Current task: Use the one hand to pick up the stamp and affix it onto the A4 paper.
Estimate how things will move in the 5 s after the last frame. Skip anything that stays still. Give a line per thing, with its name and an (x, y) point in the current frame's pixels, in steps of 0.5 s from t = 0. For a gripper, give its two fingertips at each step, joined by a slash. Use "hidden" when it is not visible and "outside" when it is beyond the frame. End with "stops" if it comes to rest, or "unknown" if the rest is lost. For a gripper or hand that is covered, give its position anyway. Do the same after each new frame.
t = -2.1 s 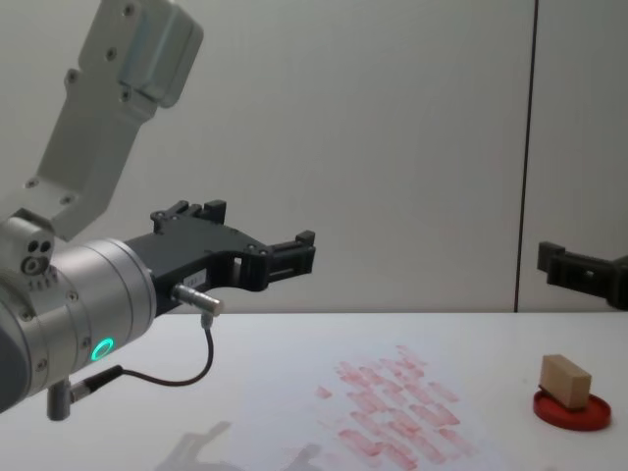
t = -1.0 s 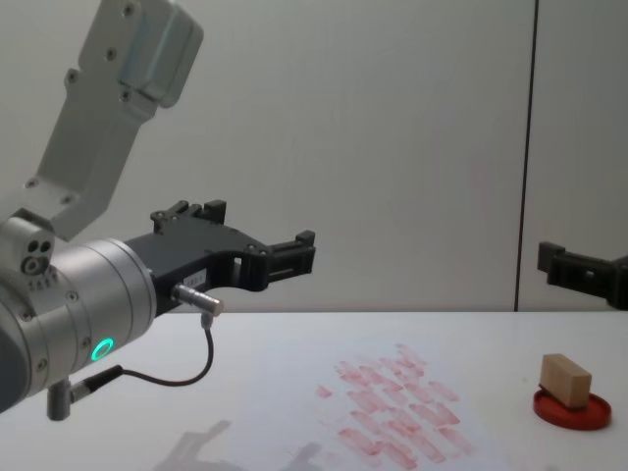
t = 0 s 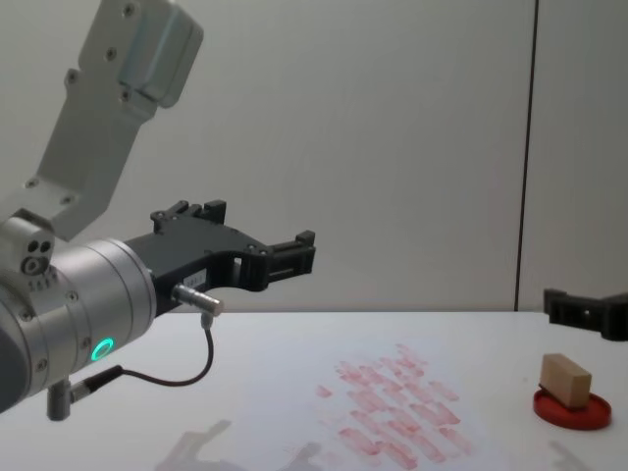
wooden stamp: (565, 382) (565, 382) (565, 382) (566, 382) (567, 382) (566, 374) (564, 360) (562, 346) (541, 250) (487, 268) (438, 329)
robot's right gripper: (545, 302)/outside (547, 332)/outside (541, 361)/(619, 353) (540, 367)/(590, 360) (555, 368)/(573, 365) (557, 379)/(575, 376) (556, 388)/(574, 385) (550, 342)/(568, 339) (529, 242)/(547, 239) (474, 260)/(492, 256) (420, 325)/(437, 322)

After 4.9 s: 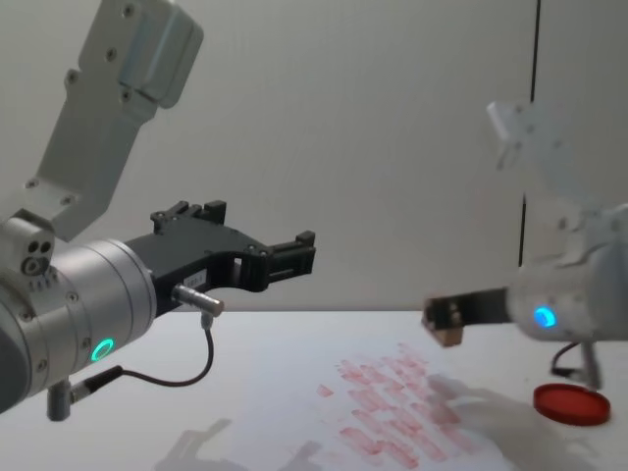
wooden stamp: (443, 322) (417, 354) (408, 361) (402, 363) (397, 361) (397, 327) (420, 257) (471, 255) (506, 295) (540, 334) (554, 355)
white paper with red marks: (361, 408) (359, 407) (354, 406) (347, 407) (339, 405) (338, 398) (340, 404) (339, 405) stops
robot's right gripper: (426, 316)/(443, 313) (402, 352)/(418, 349) (396, 356)/(412, 353) (388, 372)/(404, 370) (381, 377)/(397, 374) (380, 329)/(397, 326) (399, 251)/(416, 248) (469, 263)/(487, 261) (534, 327)/(553, 326) (534, 349)/(553, 349) (541, 363)/(560, 363)

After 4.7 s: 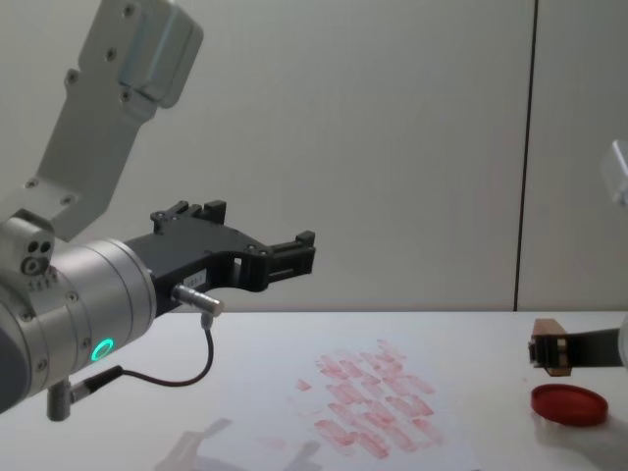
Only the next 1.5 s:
wooden stamp: (551, 347) (555, 359) (558, 370) (560, 379)
robot's right gripper: (533, 353)/(552, 353) (542, 368)/(569, 367) (528, 358)/(592, 356) (528, 308)/(612, 299)

